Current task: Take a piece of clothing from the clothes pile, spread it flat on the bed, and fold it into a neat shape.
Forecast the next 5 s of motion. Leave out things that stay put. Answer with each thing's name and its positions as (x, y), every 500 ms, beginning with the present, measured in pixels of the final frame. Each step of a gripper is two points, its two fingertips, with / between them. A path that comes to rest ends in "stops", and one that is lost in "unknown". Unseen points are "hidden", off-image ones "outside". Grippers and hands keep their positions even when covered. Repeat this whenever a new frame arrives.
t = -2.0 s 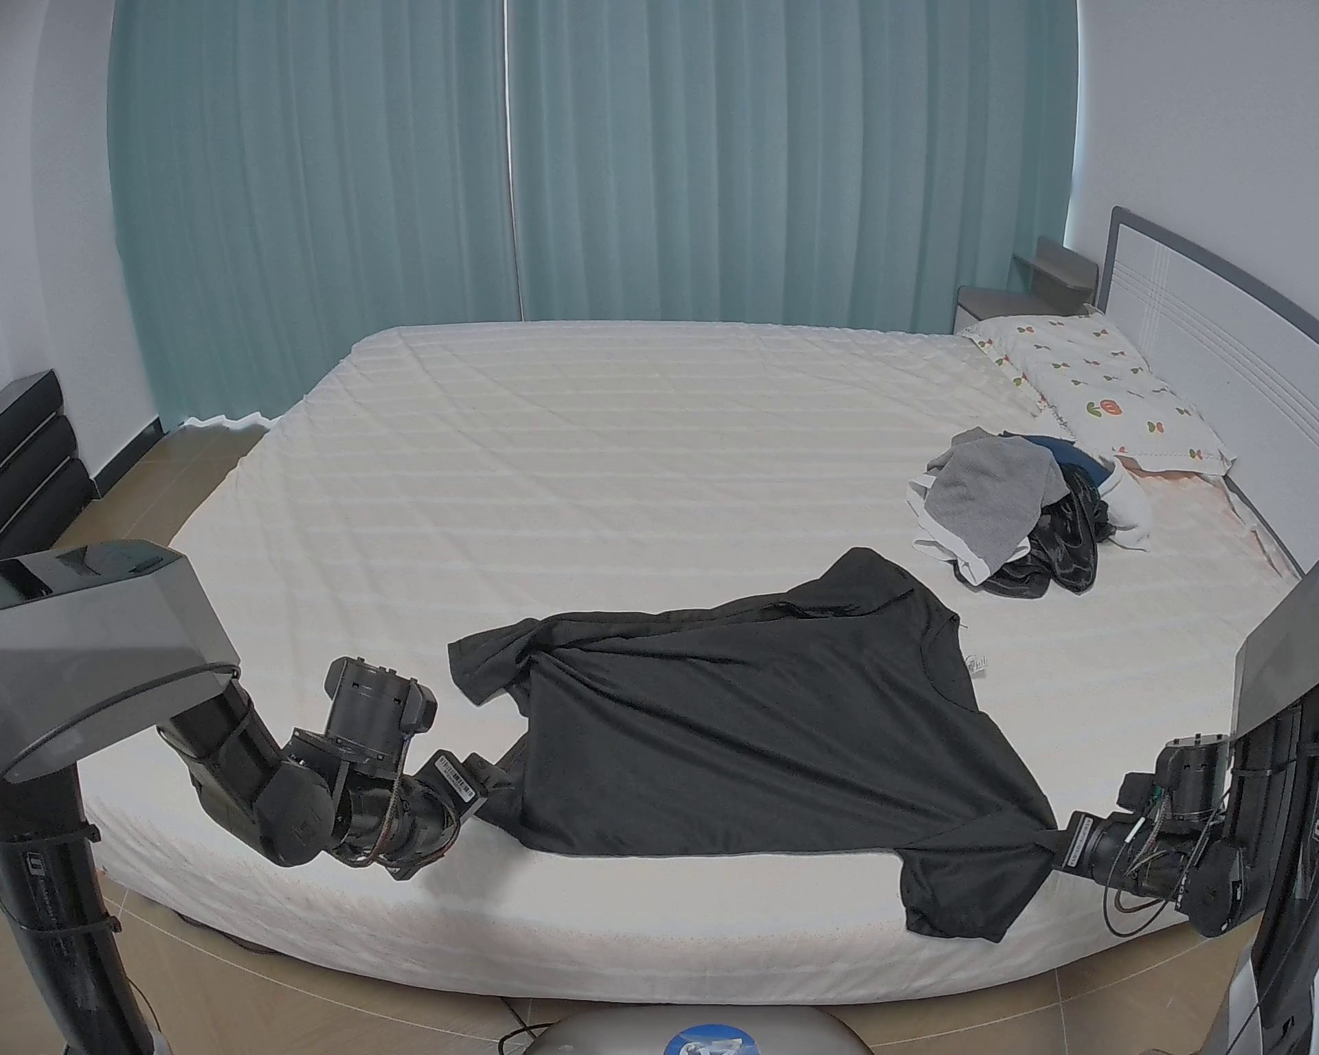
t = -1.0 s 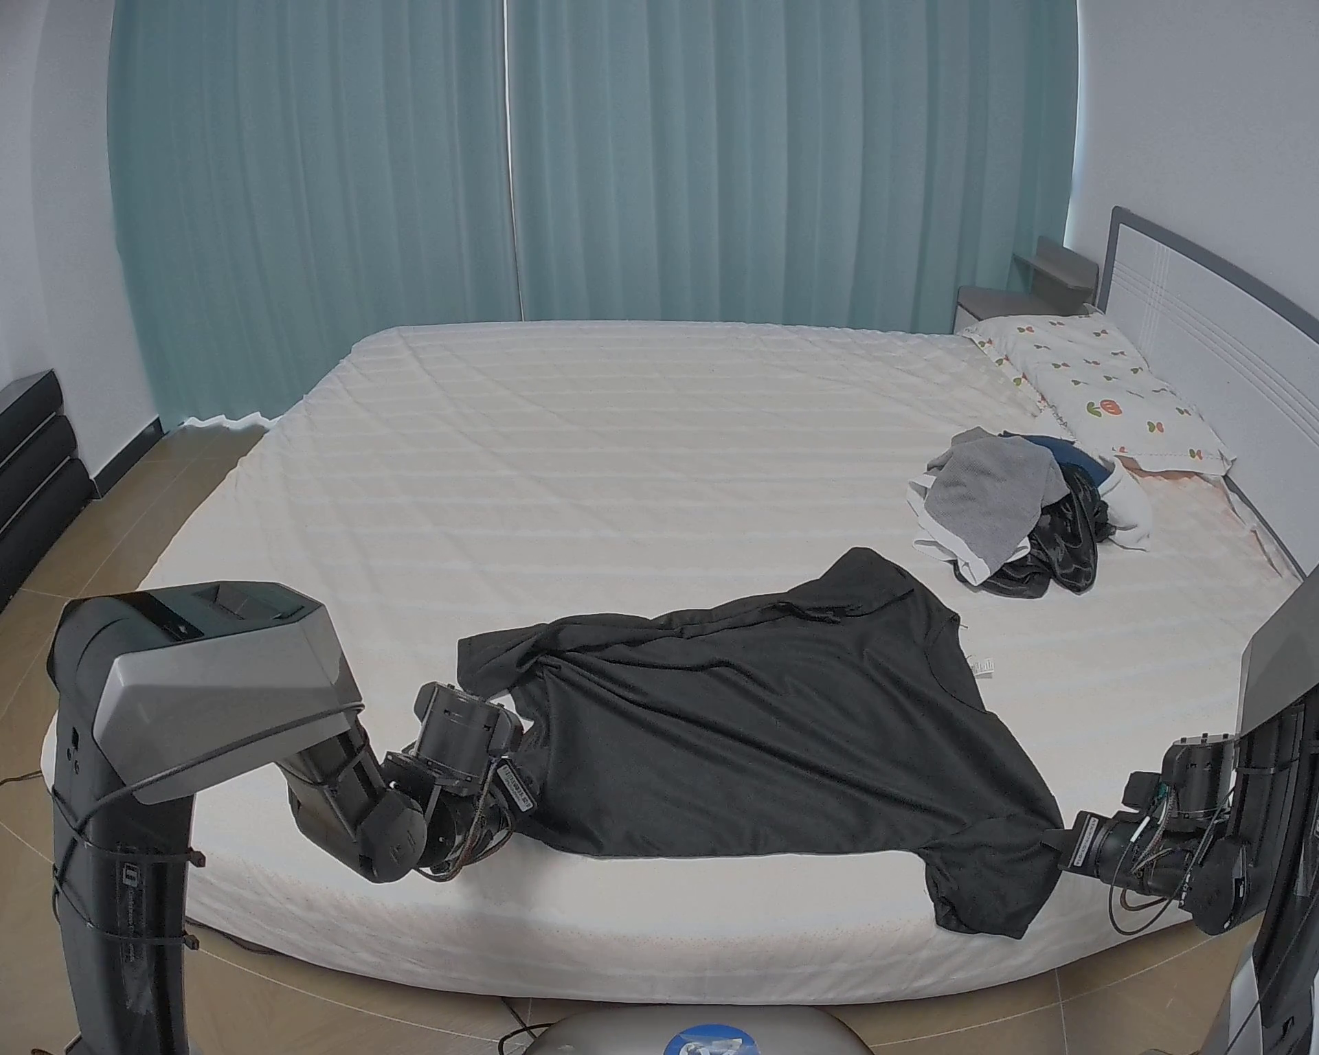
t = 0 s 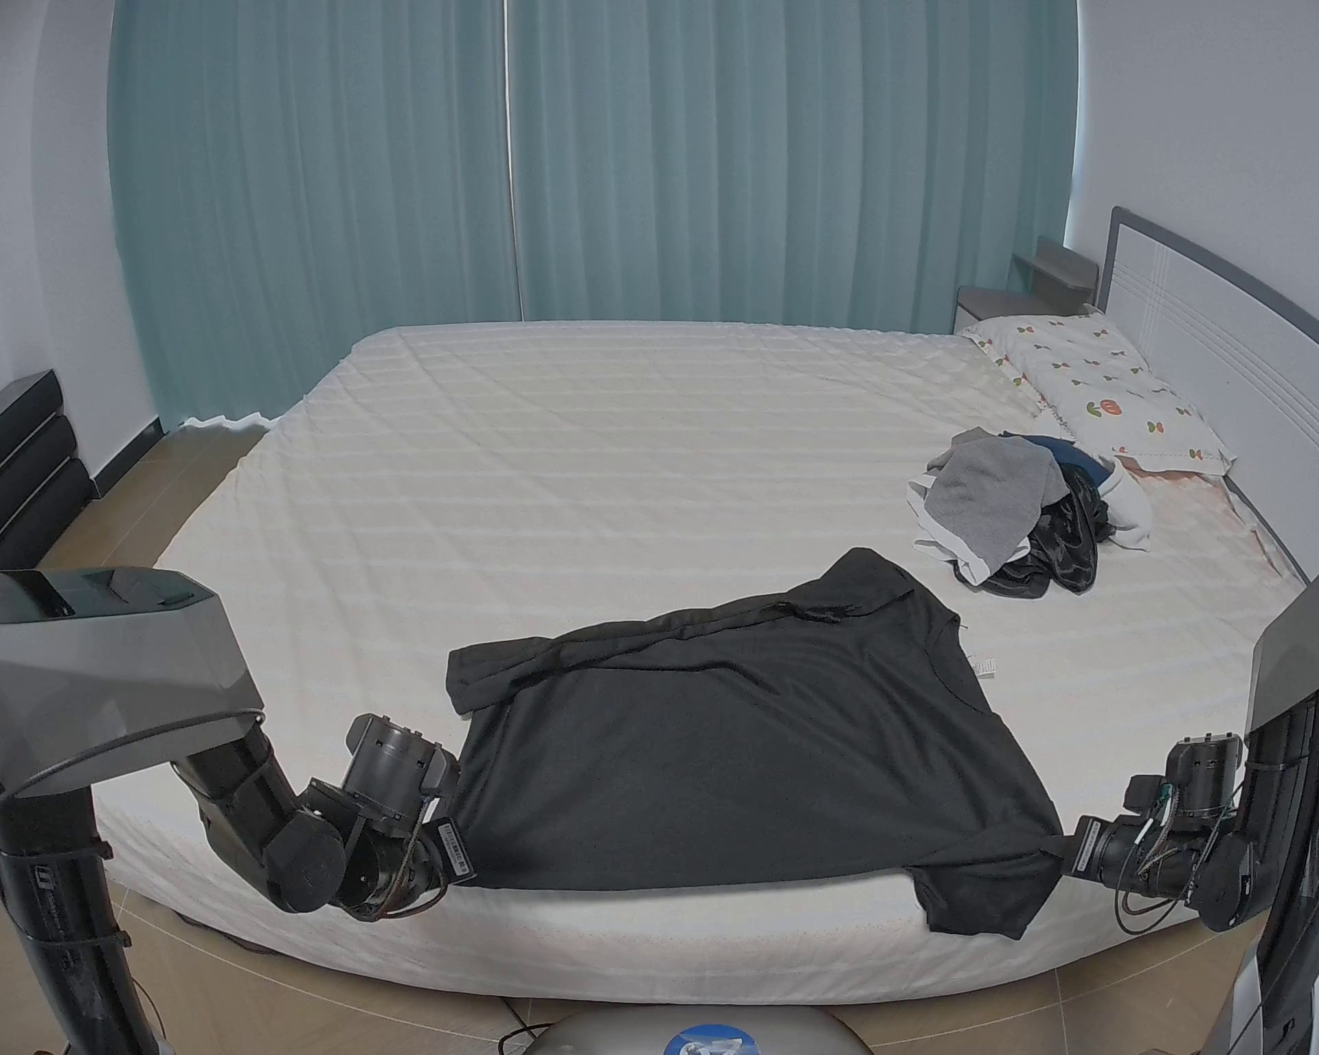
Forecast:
black T-shirt: (763, 748) (755, 760) (747, 773) (740, 785) (740, 785) (740, 790) (739, 813) (738, 830) stops
robot's left gripper: (428, 864)/(435, 862) (406, 880)/(413, 879) (397, 891)/(404, 890) (382, 906)/(447, 898) (365, 853)/(452, 818) (378, 828)/(457, 777) (387, 817)/(462, 760) (404, 801)/(474, 741) (412, 774)/(481, 717) (432, 774)/(495, 725) (449, 713)/(453, 709)
robot's right gripper: (1048, 843)/(1051, 844) (1038, 860)/(1041, 861) (1047, 871)/(1050, 871) (1019, 885)/(1062, 885) (1023, 797)/(1076, 826) (1012, 797)/(1064, 825) (1005, 802)/(1058, 830) stops

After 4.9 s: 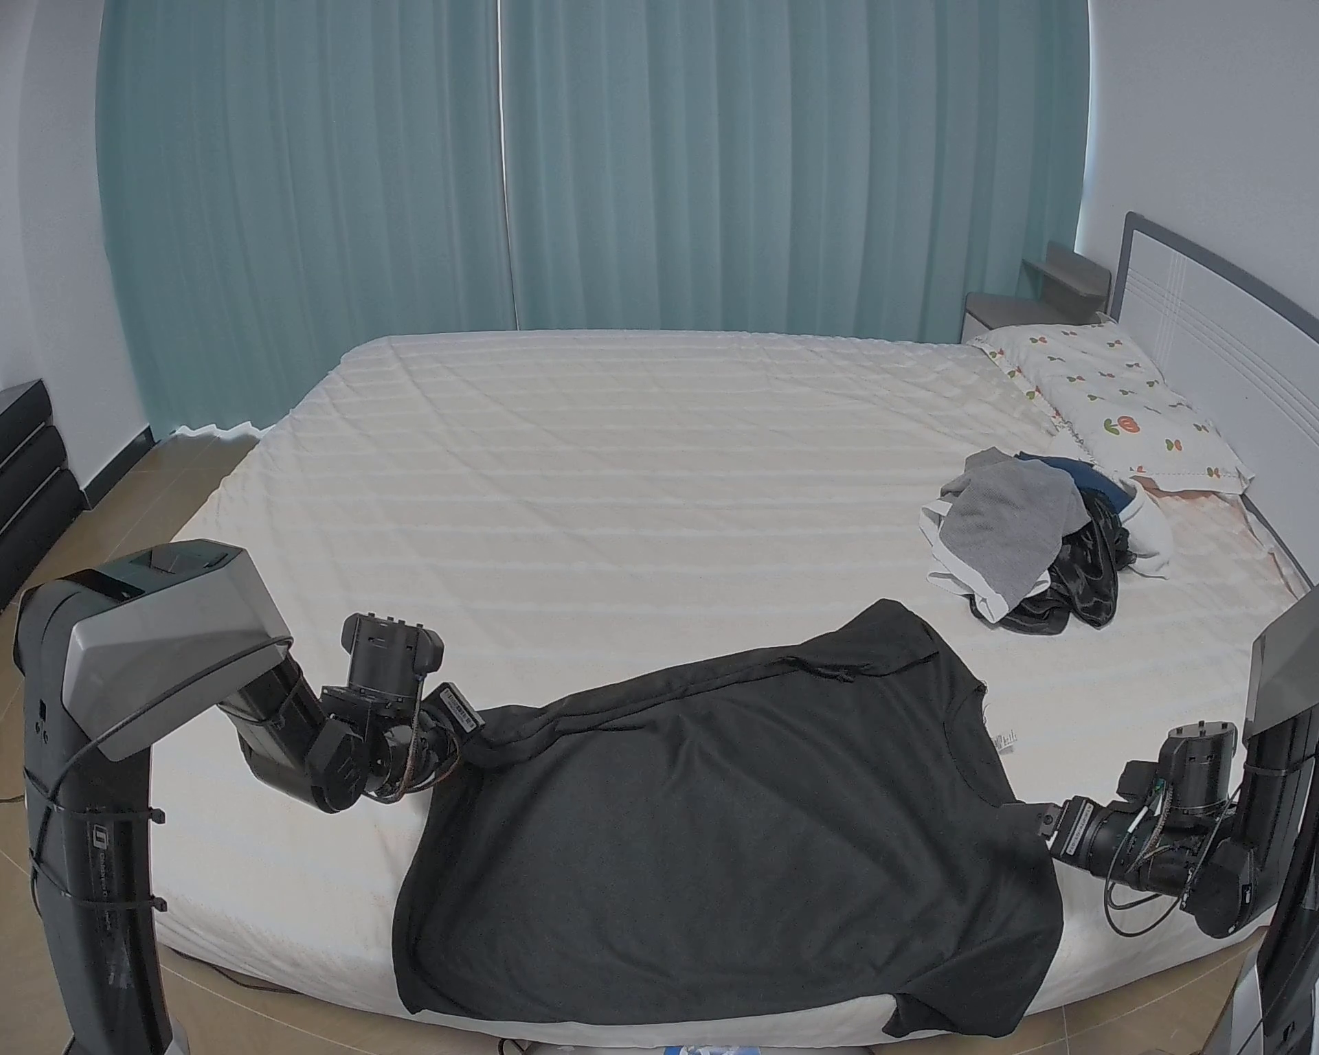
black T-shirt: (740, 841) (736, 835) (721, 822) stops
robot's left gripper: (452, 729)/(457, 726) (436, 645)/(440, 640) (427, 578)/(431, 574) (403, 611)/(425, 583) (389, 605)/(427, 538) (413, 649)/(455, 576) (387, 632)/(409, 548) (373, 720)/(399, 635) (375, 719)/(395, 629) (375, 731)/(393, 641) (377, 734)/(396, 644)
robot's right gripper: (1005, 806)/(1061, 833) (1003, 807)/(1059, 834) (1001, 808)/(1057, 835) (996, 805)/(1053, 833) (998, 798)/(1053, 828) (995, 800)/(1051, 830) (994, 801)/(1050, 831) (967, 740)/(1025, 771) (918, 663)/(977, 696) (915, 660)/(960, 688) (954, 657)/(957, 660)

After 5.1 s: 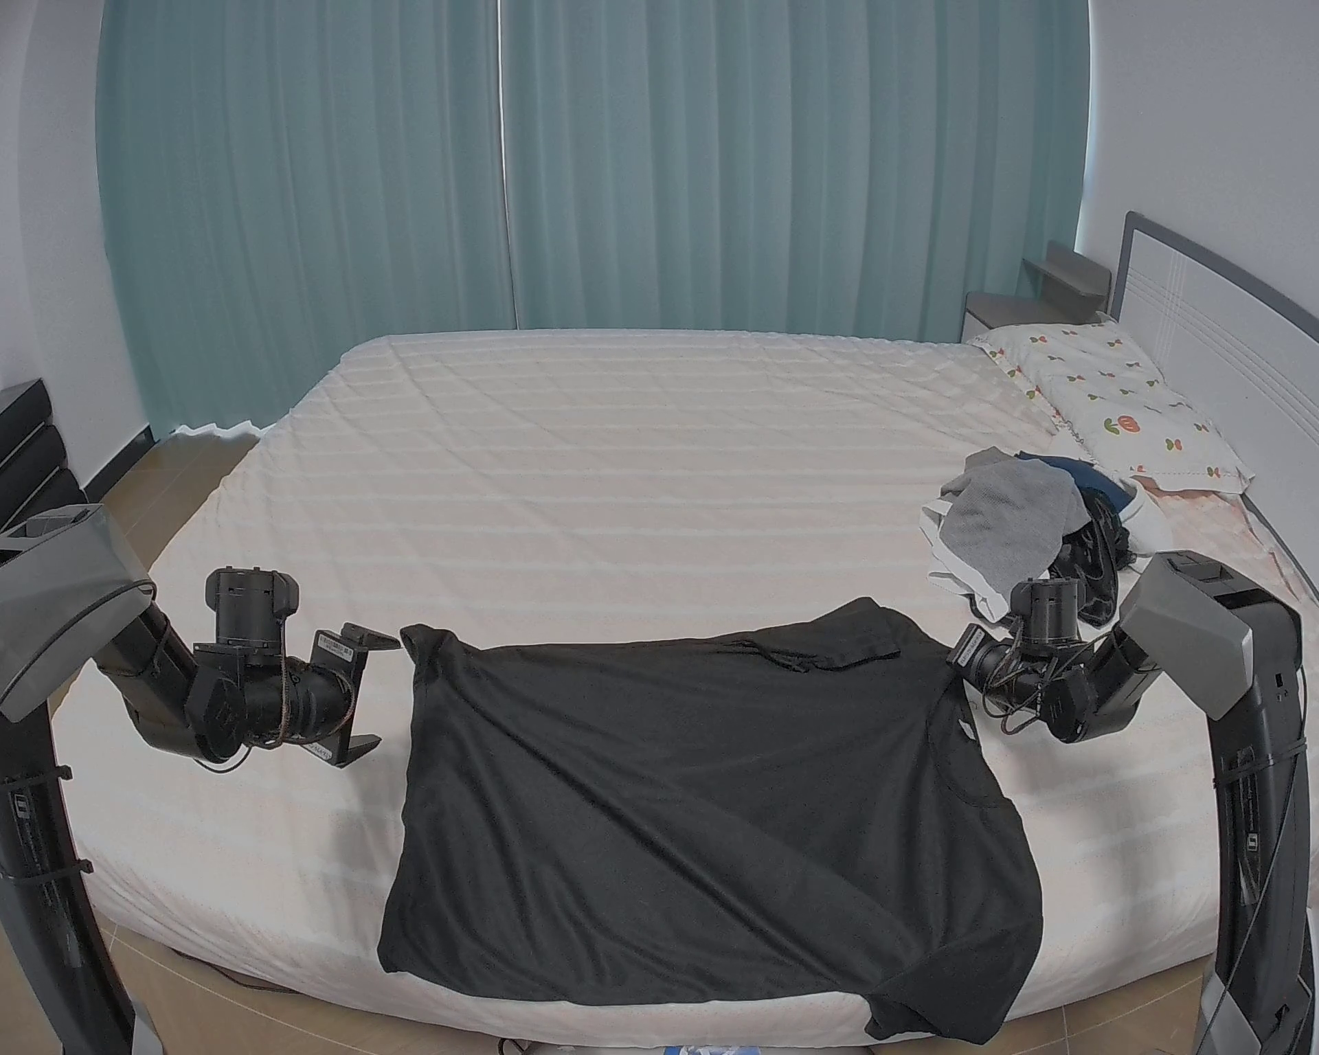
robot's right gripper: (961, 650)/(965, 653) (987, 633)/(991, 636) (1001, 633)/(1005, 637) (981, 620)/(1024, 665) (954, 589)/(1001, 642) (889, 581)/(941, 631) (864, 598)/(915, 646) (865, 614)/(919, 662) (853, 615)/(908, 662) (843, 519)/(891, 568) (842, 518)/(894, 555)

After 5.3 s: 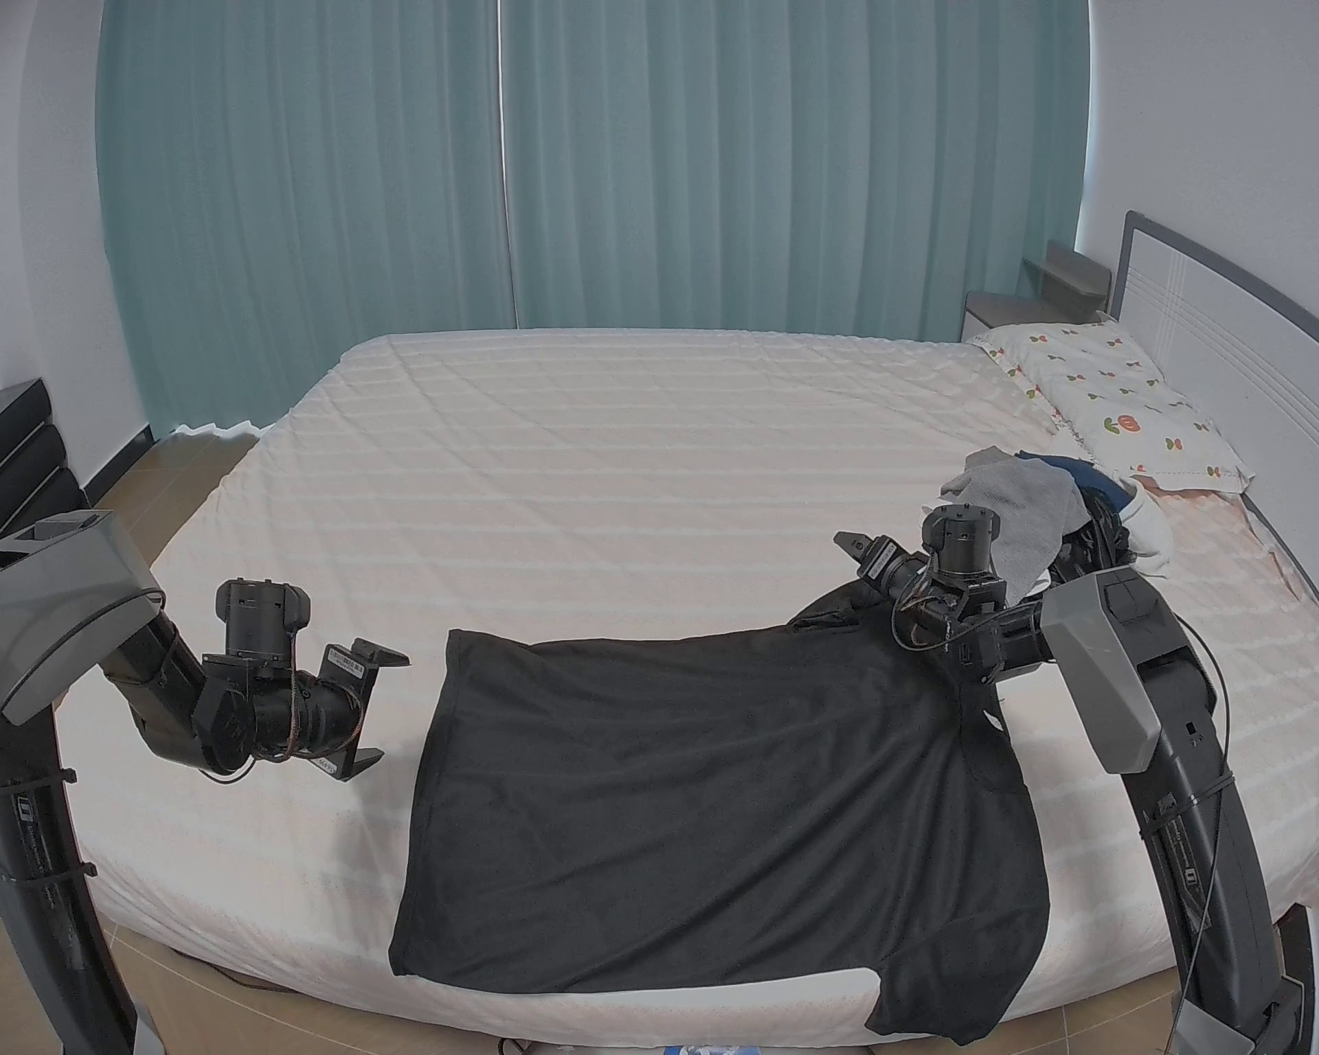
robot's right gripper: (841, 531)/(890, 575) (823, 556)/(868, 613) (810, 575)/(856, 630) (795, 564)/(839, 615) (821, 480)/(865, 525) (852, 517)/(901, 565) (923, 561)/(974, 600) (920, 602)/(973, 635) (942, 603)/(992, 637) (941, 619)/(989, 654) (967, 651)/(971, 654)

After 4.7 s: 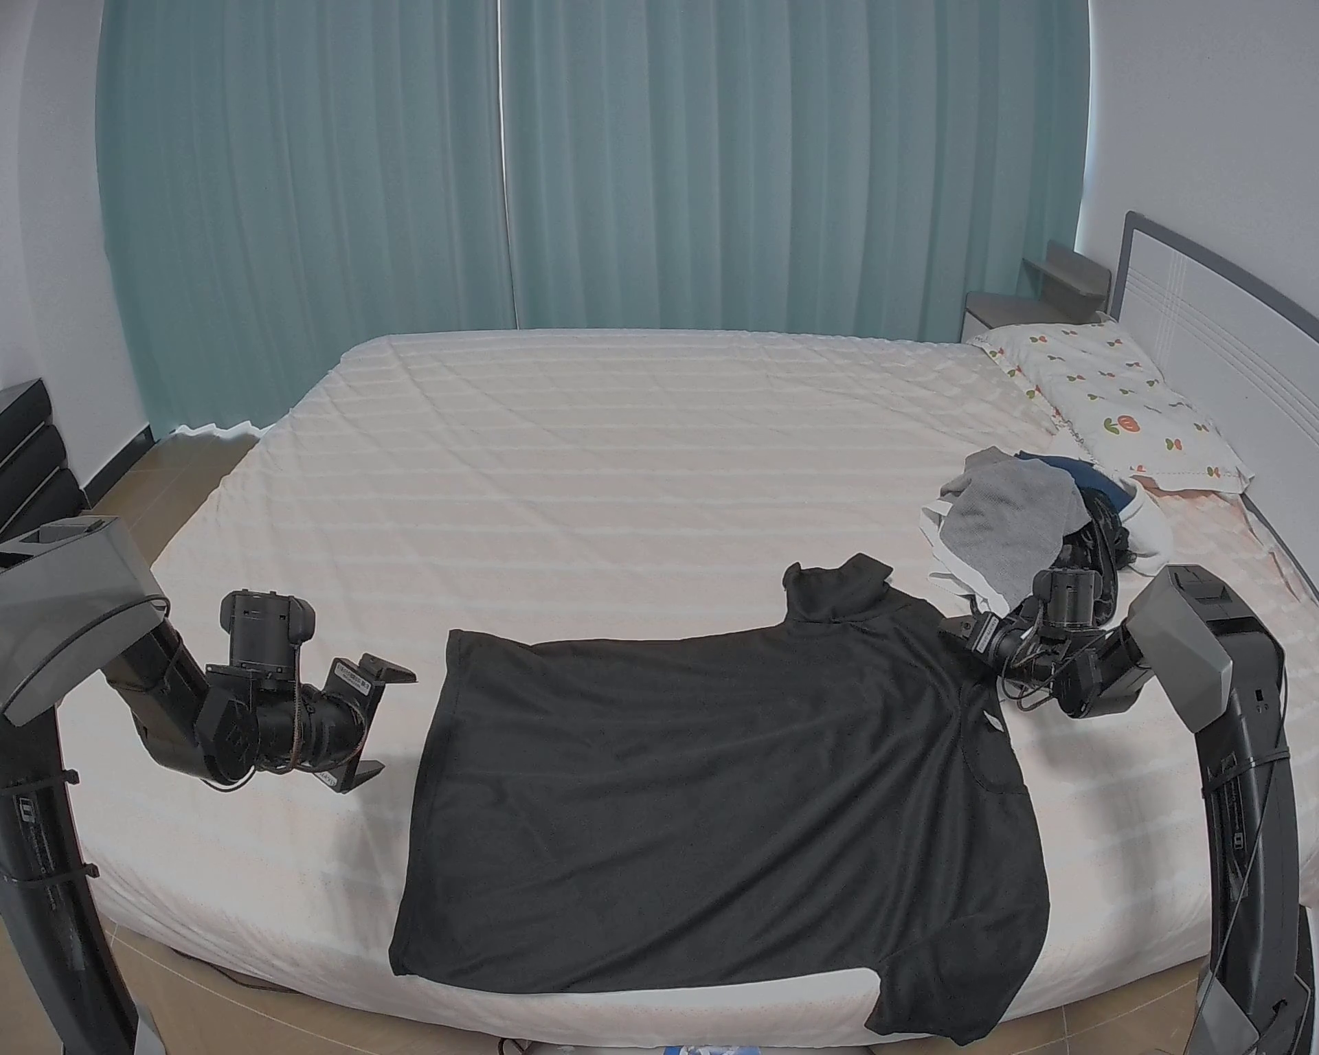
black T-shirt: (740, 804) (740, 804) (740, 804) (740, 804) (740, 804) (740, 804) (739, 795) (737, 760) (732, 748) (711, 750) (703, 756)
robot's left gripper: (382, 761)/(413, 677) (382, 761)/(412, 677) (384, 765)/(418, 682) (384, 766)/(418, 683) (385, 768)/(420, 687) (383, 769)/(419, 689) (383, 758)/(421, 674) (404, 822)/(460, 747) (404, 868)/(465, 801) (404, 871)/(465, 805) (369, 881)/(443, 849)
robot's right gripper: (947, 625)/(986, 654) (975, 649)/(979, 652) (984, 666)/(989, 669) (989, 676)/(994, 679) (987, 672)/(999, 679) (973, 645)/(1025, 690) (979, 727)/(1033, 777) (993, 763)/(1035, 823) (990, 799)/(1032, 850) (986, 809)/(1031, 859) (983, 813)/(1028, 863)

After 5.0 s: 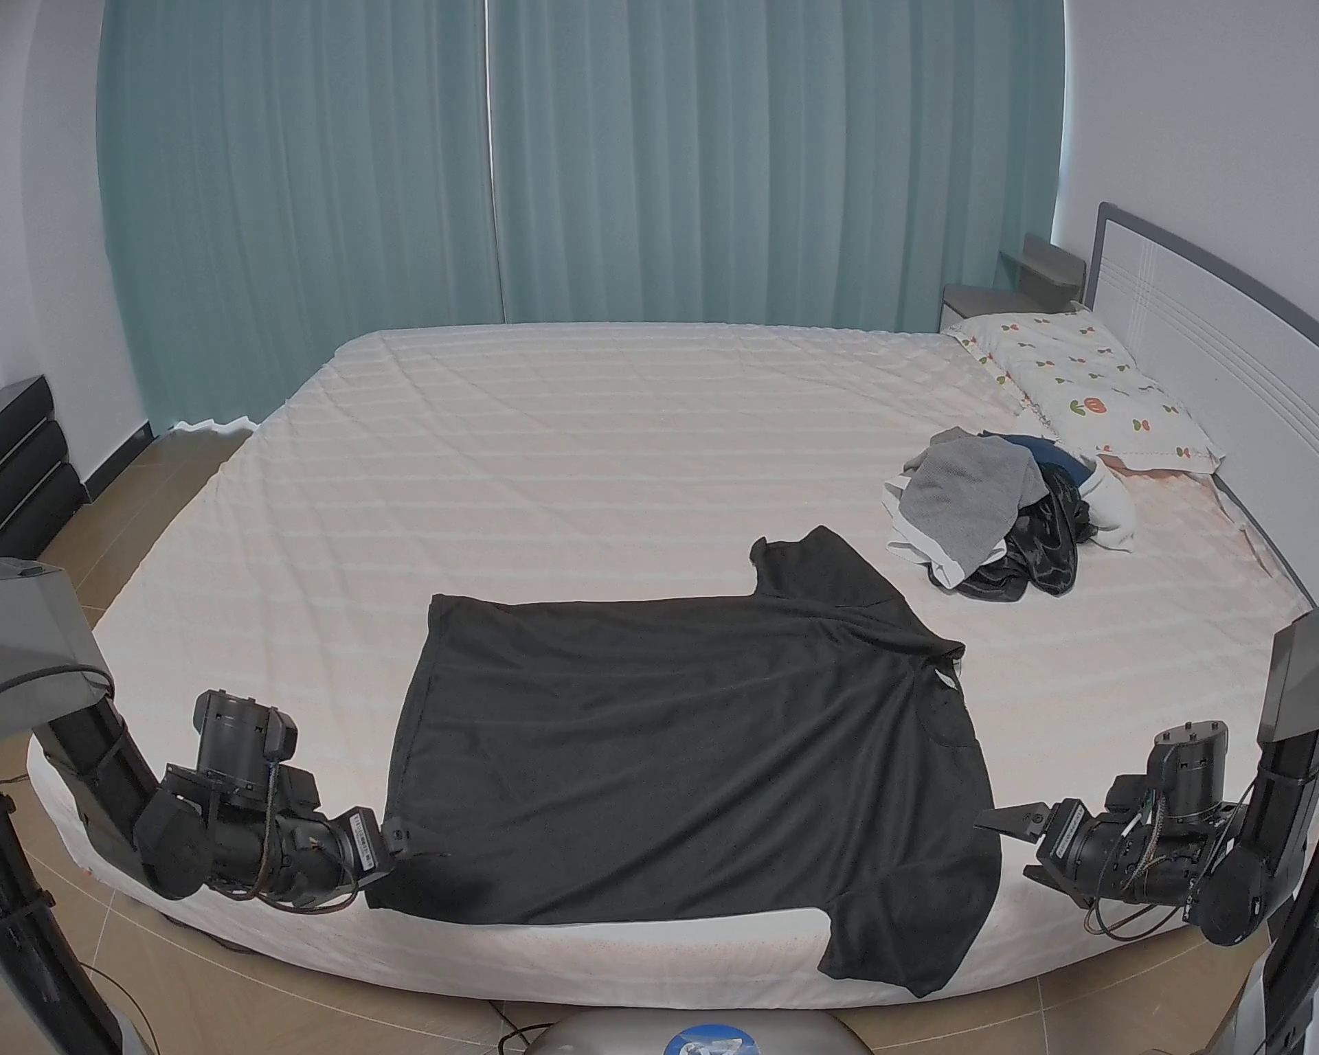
robot's left gripper: (369, 881)/(443, 849) (354, 877)/(427, 859) (367, 885)/(444, 877) (377, 883)/(456, 875) (405, 887)/(410, 886) (384, 877)/(388, 876) (375, 866)/(379, 864) stops
robot's right gripper: (983, 813)/(1028, 863) (977, 817)/(1024, 866) (971, 822)/(1019, 870) (969, 823)/(1019, 870) (968, 826)/(1019, 872) (962, 842)/(1024, 867) (959, 829)/(1022, 849) (949, 831)/(1007, 850) (935, 879)/(995, 882) (931, 895)/(988, 893) (946, 910)/(1000, 909)

